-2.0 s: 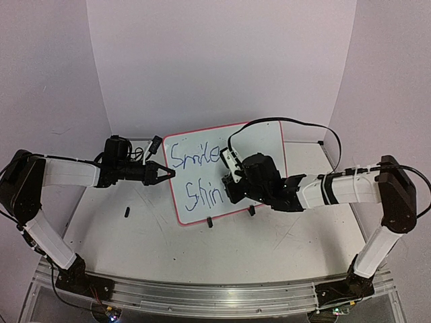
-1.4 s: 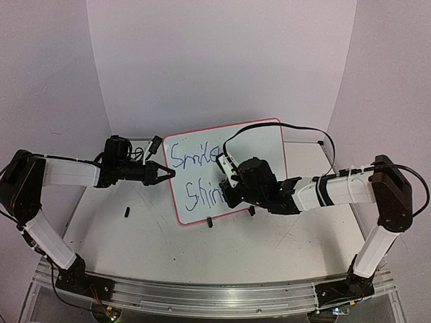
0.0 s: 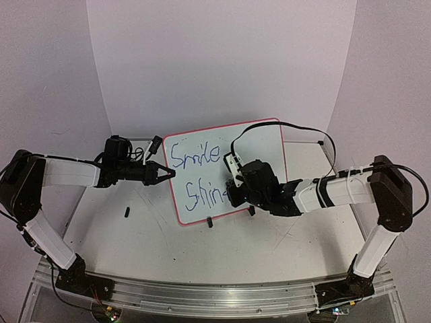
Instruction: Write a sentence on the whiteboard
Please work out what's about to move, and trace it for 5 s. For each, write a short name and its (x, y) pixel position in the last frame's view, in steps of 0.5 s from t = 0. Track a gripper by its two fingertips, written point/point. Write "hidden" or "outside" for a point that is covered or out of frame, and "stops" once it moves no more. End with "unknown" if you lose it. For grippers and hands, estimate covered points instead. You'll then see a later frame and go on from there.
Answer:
marker pen: (229, 186) (232, 184) (230, 182) (228, 181) (226, 180) (226, 184) (227, 187) (229, 192) (231, 193) (238, 184) (242, 179)
robot's right gripper: (229, 183)/(231, 182) (232, 181)/(234, 180) (232, 180)/(234, 178) (228, 176)/(230, 175) (225, 178)/(227, 177) (225, 182)/(227, 181) (225, 184)/(228, 183) (228, 189)/(230, 188) (231, 191)/(233, 189) (237, 183)/(239, 182) (246, 165)/(248, 164)

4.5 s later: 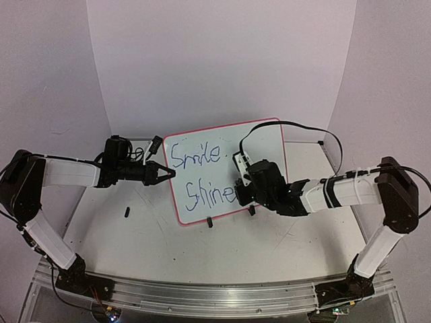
marker pen: (238, 184) (242, 179) (245, 173) (246, 168) (244, 165) (244, 169) (245, 177) (246, 183) (246, 179) (248, 177) (250, 181)
robot's right gripper: (237, 182)/(240, 180) (247, 166)/(249, 165) (242, 174)/(244, 173) (240, 163)/(242, 162) (243, 162)/(245, 161) (242, 163)/(244, 162) (244, 175)/(246, 174) (246, 186)/(248, 185) (244, 177)/(246, 176) (247, 174)/(249, 173) (250, 182)/(252, 181)

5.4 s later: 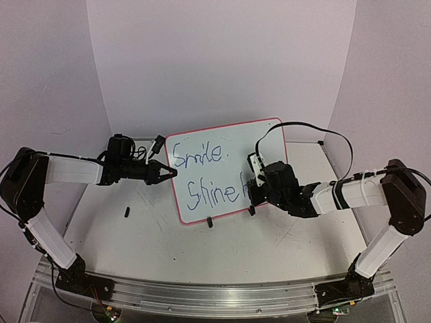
marker pen: (251, 184) (249, 183) (252, 176) (252, 174) (252, 175) (252, 175) (253, 178) (254, 181) (255, 183) (255, 176) (259, 171)
robot's right gripper: (249, 183)/(251, 182) (244, 187)/(246, 186) (256, 164)/(258, 163) (251, 172)/(253, 171) (249, 176)/(251, 175) (252, 172)/(254, 171) (252, 175)/(254, 174) (254, 181)/(256, 181) (254, 183)/(256, 182) (254, 175)/(256, 174) (257, 168)/(259, 168)

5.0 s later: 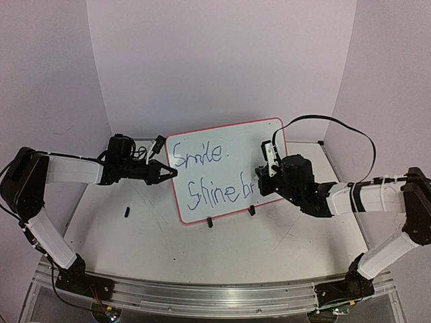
marker pen: (259, 172) (258, 168) (258, 169) (258, 172) (259, 175) (259, 181) (259, 187) (266, 171) (263, 175) (265, 176) (263, 173)
robot's right gripper: (257, 170)/(259, 169) (256, 166)/(258, 165) (257, 167)/(259, 166) (259, 168)/(261, 168) (257, 173)/(260, 173) (258, 179)/(260, 179) (257, 186)/(259, 186) (264, 168)/(266, 168) (262, 172)/(264, 172) (264, 175)/(266, 174) (262, 171)/(264, 170)

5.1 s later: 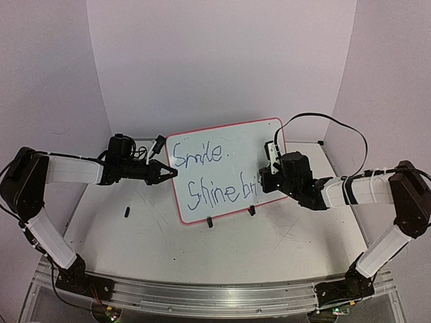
marker pen: (262, 172) (261, 179) (263, 180) (264, 178) (264, 179) (266, 187) (263, 184) (264, 174) (267, 165) (265, 164) (267, 174)
robot's right gripper: (260, 171)/(263, 170) (260, 176)/(262, 176) (263, 179)/(265, 179) (263, 175)/(266, 175) (264, 176)/(266, 176) (265, 185)/(267, 185) (259, 190)/(261, 189) (270, 168)/(272, 168) (267, 164)/(269, 163) (265, 161)/(267, 161) (267, 172)/(269, 171)

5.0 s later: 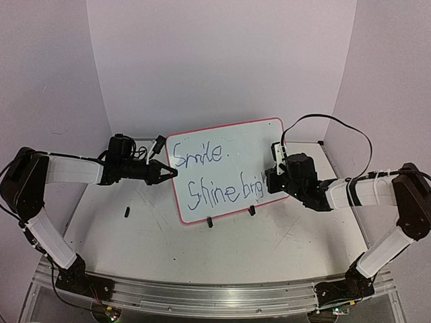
marker pen: (267, 174) (269, 181) (268, 173) (268, 172) (268, 173) (269, 173) (271, 174) (273, 175) (276, 165) (273, 161) (273, 161)
robot's right gripper: (267, 172)/(269, 171) (268, 180)/(270, 179) (268, 171)/(270, 171) (270, 169)/(273, 169) (267, 171)/(269, 171) (269, 171)/(271, 170) (270, 171)/(273, 170) (271, 177)/(273, 177) (278, 162)/(280, 161) (273, 159)/(275, 159) (272, 159)/(274, 159)

